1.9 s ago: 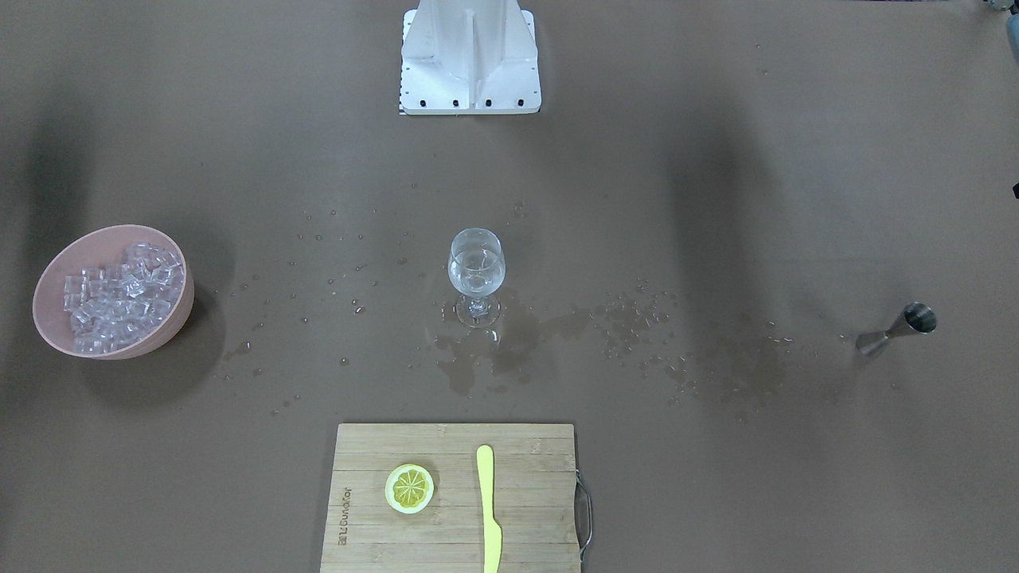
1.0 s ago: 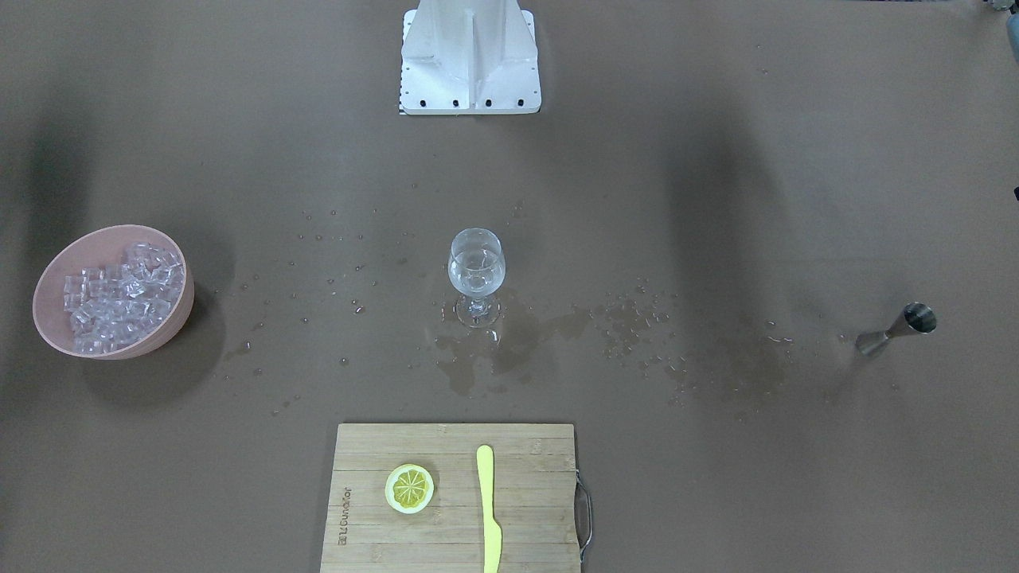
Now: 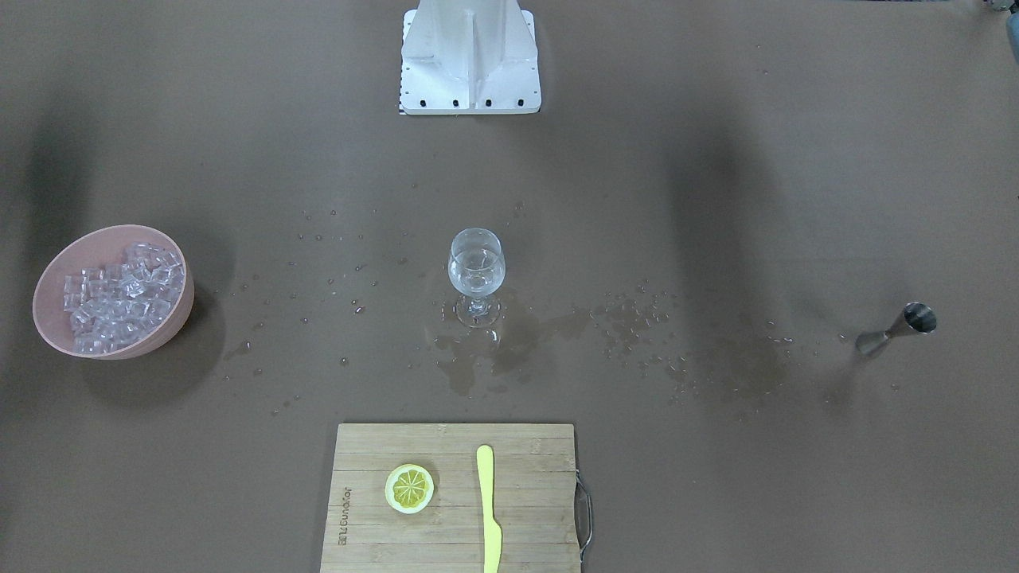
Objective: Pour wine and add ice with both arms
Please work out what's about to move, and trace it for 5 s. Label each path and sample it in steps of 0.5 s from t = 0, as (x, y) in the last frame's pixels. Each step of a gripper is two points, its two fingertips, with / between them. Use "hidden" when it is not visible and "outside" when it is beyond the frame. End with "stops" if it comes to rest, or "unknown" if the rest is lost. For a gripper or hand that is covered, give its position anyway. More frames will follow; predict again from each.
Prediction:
robot's left gripper: outside outside outside/(1012, 227) outside/(963, 259) (1001, 290)/(944, 275) (991, 301)/(933, 285) (976, 302)/(919, 284) (959, 311)/(901, 296) (943, 314)/(887, 302) (928, 322)/(873, 313) (917, 345)/(863, 337)

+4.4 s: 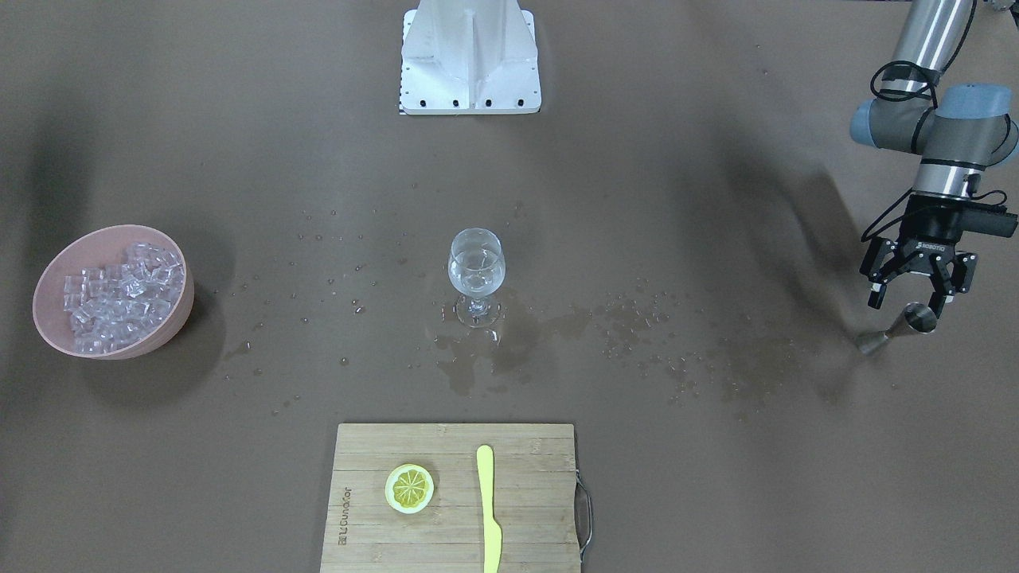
steel jigger: (896, 328) (896, 328) (891, 326) (871, 321) (852, 315) (796, 299) (692, 270) (588, 240) (540, 226) (535, 224) (530, 222)
robot's left gripper: (929, 320)/(874, 310) (918, 342)/(864, 334) (915, 349)/(865, 342) (889, 352)/(875, 350) (866, 353)/(851, 350) (790, 311)/(773, 307) (631, 270)/(614, 266) (564, 258)/(548, 255) (540, 259)/(526, 256) (542, 254)/(530, 251) (542, 247)/(532, 244)

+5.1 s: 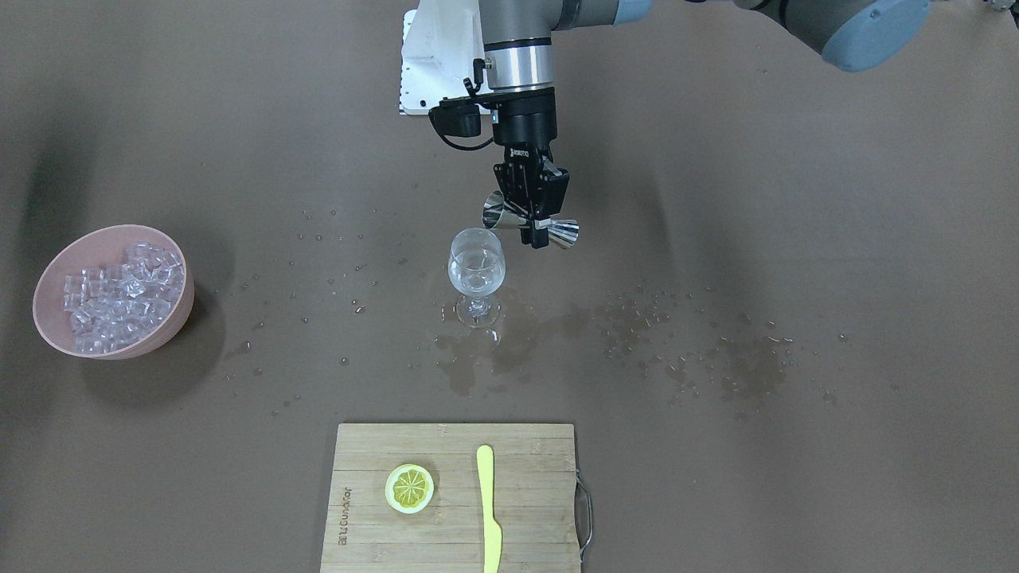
steel jigger: (529, 221) (527, 227) (529, 233) (532, 239) (535, 245) (576, 235) (617, 224) (697, 240) (792, 266) (874, 289) (875, 292)
robot's left gripper: (539, 246)/(530, 242) (535, 248)/(529, 244) (544, 257)/(539, 252) (539, 258)/(538, 253) (543, 265)/(544, 259) (561, 255)/(556, 251) (618, 250)/(602, 247) (695, 282)/(677, 279) (799, 305)/(784, 300) (870, 315)/(855, 310) (882, 317)/(867, 313)

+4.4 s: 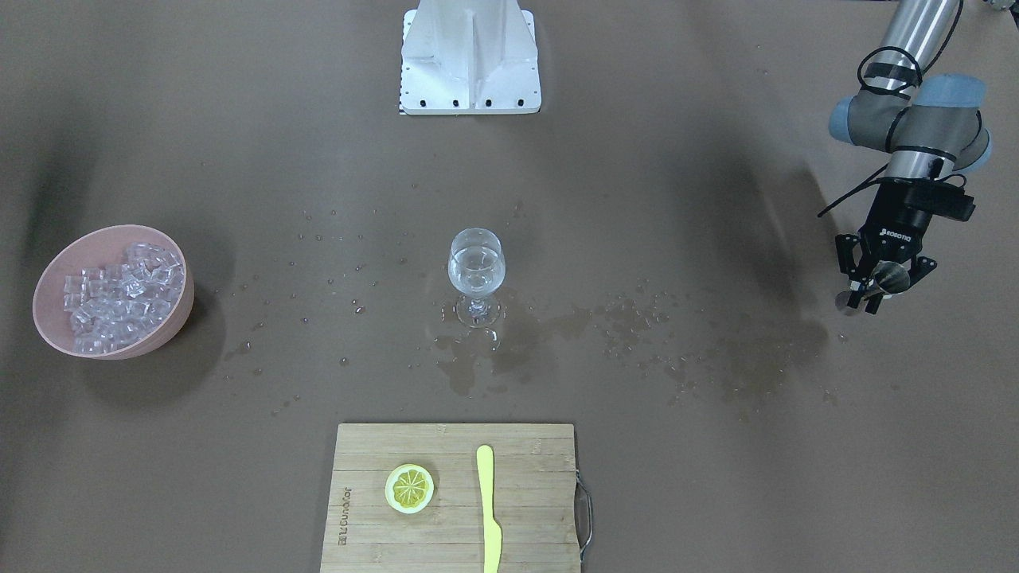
robot's left gripper: (865, 314)/(850, 309) (882, 317)/(867, 313) (886, 318)/(863, 311) (910, 311)/(852, 294) (964, 291)/(905, 272) outside/(963, 234) outside/(980, 199) outside/(979, 188) stops
robot's right gripper: outside outside outside outside outside outside outside (30, 267)/outside (111, 262)/(46, 279) (147, 264)/(88, 281) (162, 277)/(107, 293)

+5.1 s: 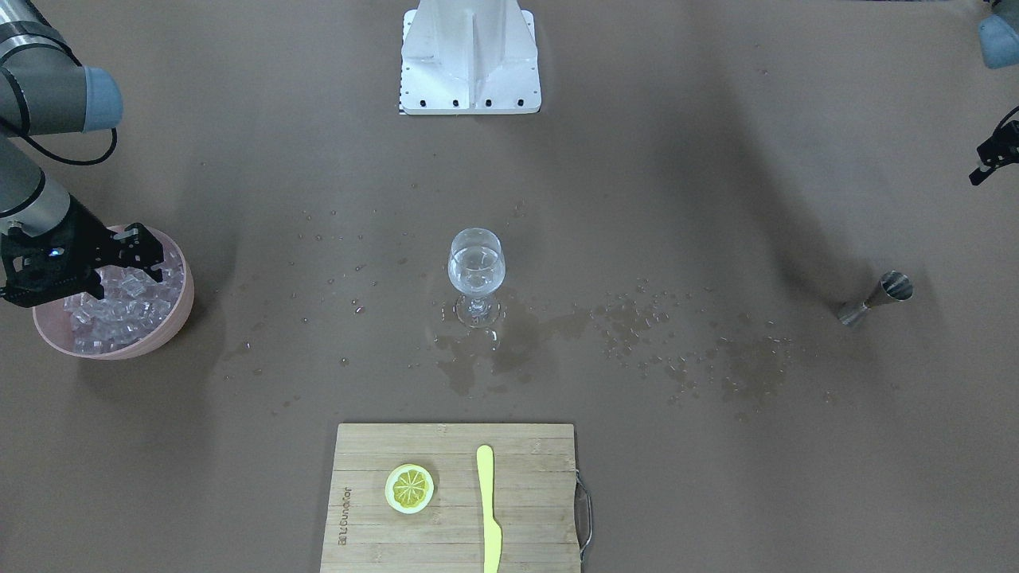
clear ice cube: (135, 286) (149, 291) (162, 295) (282, 278) (444, 253) (457, 259) (471, 266) stops
robot's left gripper: outside/(974, 183) outside/(975, 183) outside/(976, 183) outside/(976, 182) outside/(976, 184) outside/(976, 184) outside/(976, 185) outside/(976, 185) outside/(992, 184) outside/(1010, 178) outside/(1009, 211)
robot's right gripper: (162, 279)/(109, 295) (150, 287)/(127, 294) (162, 291)/(147, 296) (281, 283)/(264, 287) (458, 257)/(441, 259) (496, 246)/(479, 247) (499, 247)/(477, 249) (490, 247)/(427, 252) (256, 255)/(186, 265) (2, 245)/outside outside

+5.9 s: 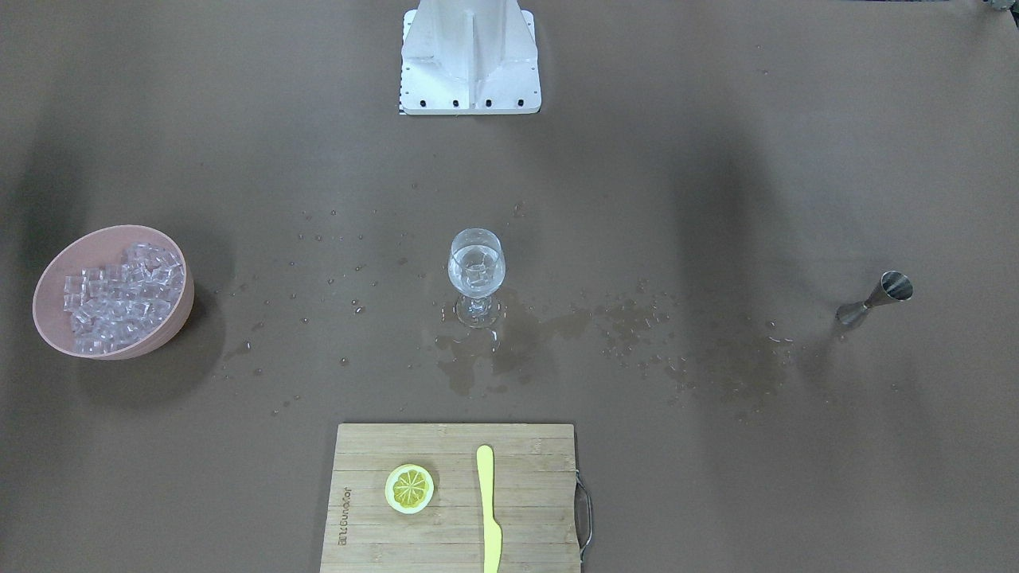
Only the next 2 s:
robot's left gripper: outside outside/(1017, 212) outside outside outside/(1015, 207)

